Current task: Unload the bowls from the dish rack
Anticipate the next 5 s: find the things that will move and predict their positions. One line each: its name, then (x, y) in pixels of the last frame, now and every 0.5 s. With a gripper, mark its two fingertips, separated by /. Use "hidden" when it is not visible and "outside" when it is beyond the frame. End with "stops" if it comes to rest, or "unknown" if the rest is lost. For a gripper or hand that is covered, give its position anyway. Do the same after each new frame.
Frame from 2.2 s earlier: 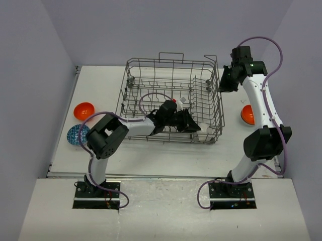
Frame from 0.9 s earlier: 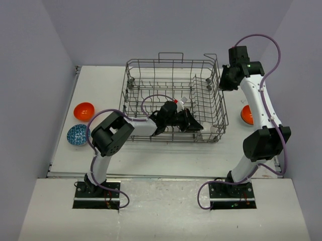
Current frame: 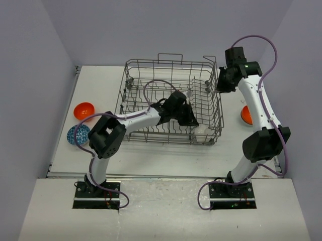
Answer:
white floral bowl: (202, 133) (194, 135) stops
grey wire dish rack: (169, 101) (162, 101) stops
robot's left gripper: (198, 125)/(198, 125) (193, 122)/(200, 121) (183, 114)/(192, 114) (177, 119)/(185, 120) (163, 109)/(167, 109) (159, 110)/(160, 110) (154, 109)/(154, 109) (154, 110)/(154, 110) (153, 112)/(153, 112) stops
robot's right gripper: (218, 92)/(218, 92) (212, 94)/(213, 94) (209, 92)/(213, 93) (211, 89)/(216, 91) (202, 97)/(206, 97) (201, 116)/(201, 116) (201, 127)/(201, 127) (201, 125)/(201, 125) (199, 116)/(199, 116) (193, 120)/(193, 120) (197, 125)/(197, 125)

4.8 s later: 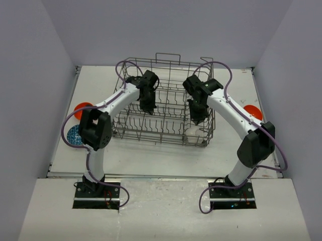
white floral bowl: (194, 135) (194, 135) (194, 135) (193, 131) (193, 123) (193, 119) (195, 120) stops
robot's left gripper: (152, 114)/(152, 114) (152, 114)/(152, 114) (152, 115)/(152, 115) (150, 122)/(150, 122) (149, 123)/(149, 123) (152, 116)/(153, 116) (159, 109)/(165, 108) (168, 110)/(175, 109) (174, 110)/(181, 109) (175, 114)/(182, 113) (183, 117)/(189, 116)
robot's right gripper: (196, 124)/(196, 124) (200, 130)/(200, 130) (199, 133)/(199, 133) (196, 126)/(196, 126) (191, 114)/(191, 114) (195, 114)/(195, 114) (195, 112)/(195, 112) (193, 93)/(197, 93) (215, 94)/(220, 95) (213, 107)/(213, 107) (212, 107)/(213, 107)

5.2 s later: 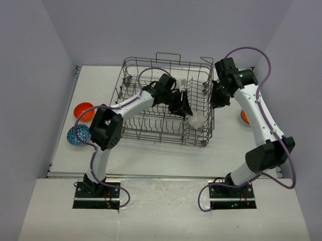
white floral bowl: (196, 120) (196, 120) (196, 120) (197, 120) (198, 120) (200, 119) (200, 119) (200, 119) (201, 118) (201, 116) (187, 104)
robot's left gripper: (186, 115)/(192, 114) (187, 118)/(193, 117) (189, 121)/(195, 119) (190, 122)/(195, 120) (192, 120)/(196, 119) (198, 119)/(202, 118) (195, 118)/(200, 117) (199, 114)/(201, 113) (205, 113)/(207, 113) (205, 112)/(205, 112) (193, 96)/(193, 96)

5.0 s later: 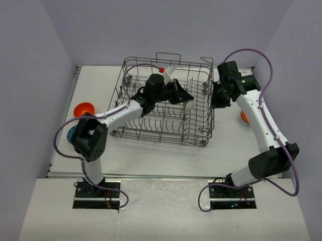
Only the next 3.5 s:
white floral bowl: (188, 105) (169, 92) (108, 97) (82, 124) (78, 133) (78, 133) (81, 132) (86, 131)
blue patterned bowl: (78, 135) hidden (78, 135) (78, 135) (78, 135) (78, 133) (80, 132) (86, 131)
robot's left gripper: (193, 98)/(193, 98) (178, 86)/(178, 86) (113, 86)/(113, 86) (87, 119)/(87, 119) (83, 128)/(84, 127) (83, 130)/(83, 130) (85, 130)/(89, 127) (90, 123)/(96, 118)
robot's right gripper: (212, 107)/(212, 107) (207, 104)/(219, 106) (210, 87)/(225, 90) (206, 89)/(221, 92) (204, 91)/(220, 94) (204, 95)/(220, 97) (204, 95)/(219, 98) (201, 95)/(220, 98)

